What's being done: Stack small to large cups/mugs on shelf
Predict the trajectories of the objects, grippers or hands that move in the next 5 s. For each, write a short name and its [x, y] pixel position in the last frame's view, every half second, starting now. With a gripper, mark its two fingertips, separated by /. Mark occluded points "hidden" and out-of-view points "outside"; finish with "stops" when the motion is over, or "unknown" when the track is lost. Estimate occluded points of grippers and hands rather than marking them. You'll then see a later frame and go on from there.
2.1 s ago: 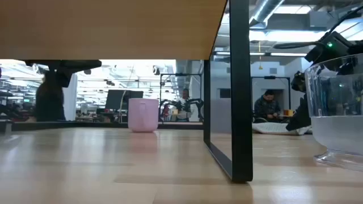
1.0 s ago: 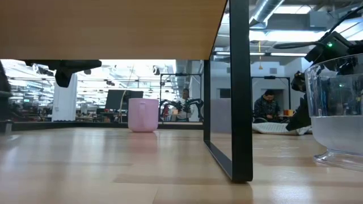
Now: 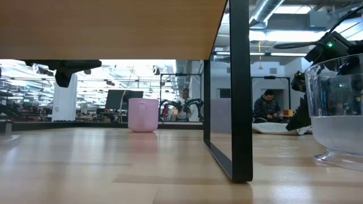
robot's right gripper: [288, 129]/[288, 130] [287, 129]/[288, 130] [288, 129]/[288, 130] [287, 129]/[288, 130] [281, 122]/[281, 123] [280, 121]/[280, 122] [279, 121]/[280, 122] [264, 96]/[267, 102] [249, 50]/[251, 63] [253, 12]/[252, 26] [252, 6]/[250, 20]

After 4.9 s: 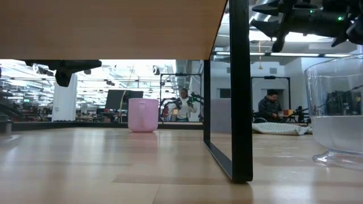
robot's right gripper: [253, 9]/[251, 23] [244, 2]/[242, 12] [253, 2]/[248, 13] [256, 0]/[250, 14] [266, 12]/[258, 26] [291, 15]/[282, 31] [302, 8]/[293, 29] outside/[293, 35] outside/[292, 34] [339, 64]/[313, 86] [339, 70]/[320, 84]

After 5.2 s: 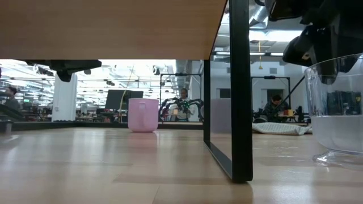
clear plastic cup: [347, 112] [346, 105] [345, 99] [341, 91] [330, 73] [301, 45] [272, 20] hidden hidden hidden hidden
robot's right gripper: [343, 69]/[325, 82] [349, 86]/[331, 98] [329, 90]/[328, 91] [328, 97]/[327, 97] [313, 75]/[312, 75] [290, 44]/[290, 44] [260, 10]/[260, 10] outside outside outside outside

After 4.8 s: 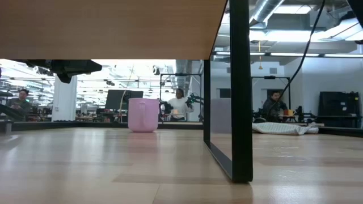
robot's right gripper: outside outside outside [173, 7]/[173, 7] [174, 8]/[173, 11] [172, 1]/[171, 9] outside/[171, 7] outside outside outside outside

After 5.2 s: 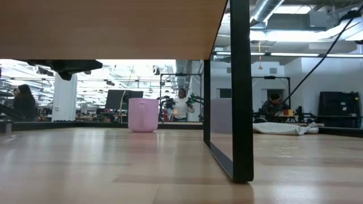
robot's left gripper: [102, 62]/[102, 62] [102, 59]/[102, 59] [102, 59]/[102, 59] [102, 59]/[102, 59] [102, 60]/[102, 60] [102, 60]/[102, 60] [101, 60]/[101, 60] [101, 61]/[101, 61] [100, 62]/[100, 62] [100, 56]/[100, 56] [99, 37]/[102, 33]
robot's right gripper: outside outside [250, 33]/[250, 33] [224, 60]/[224, 60] [220, 60]/[220, 60] [238, 73]/[238, 73] [252, 76]/[252, 76] [260, 81]/[260, 81] [265, 84]/[265, 84] stops

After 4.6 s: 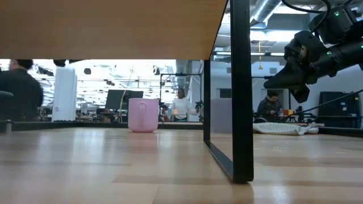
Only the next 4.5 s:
robot's left gripper: [100, 50]/[101, 49] [99, 37]/[101, 33] [114, 32]/[115, 32] [129, 49]/[128, 49] [130, 68]/[127, 67] [134, 85]/[129, 86] [135, 93]/[129, 93] [137, 93]/[131, 94] [136, 104]/[130, 105] [133, 107]/[133, 107]

